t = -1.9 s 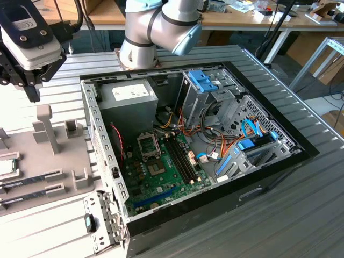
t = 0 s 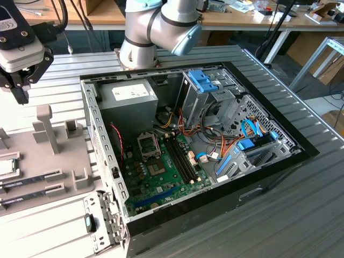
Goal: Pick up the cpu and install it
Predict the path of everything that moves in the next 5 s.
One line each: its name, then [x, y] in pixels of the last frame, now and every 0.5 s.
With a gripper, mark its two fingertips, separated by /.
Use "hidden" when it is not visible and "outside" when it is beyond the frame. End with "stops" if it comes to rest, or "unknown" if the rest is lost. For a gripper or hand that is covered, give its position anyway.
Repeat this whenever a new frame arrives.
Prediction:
gripper: [23, 100]/[23, 100] [21, 101]/[20, 101] [18, 101]/[17, 101] [15, 102]/[15, 102] [13, 102]/[12, 102] [11, 102]/[10, 102] [8, 103]/[8, 103] [6, 103]/[5, 103] [4, 104]/[4, 104] [2, 104]/[2, 104] [0, 104]/outside

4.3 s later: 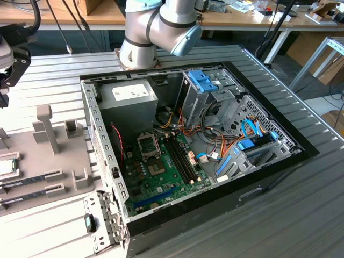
gripper: [3, 104]/[3, 104] [1, 104]/[0, 104] outside outside outside outside outside outside outside outside outside

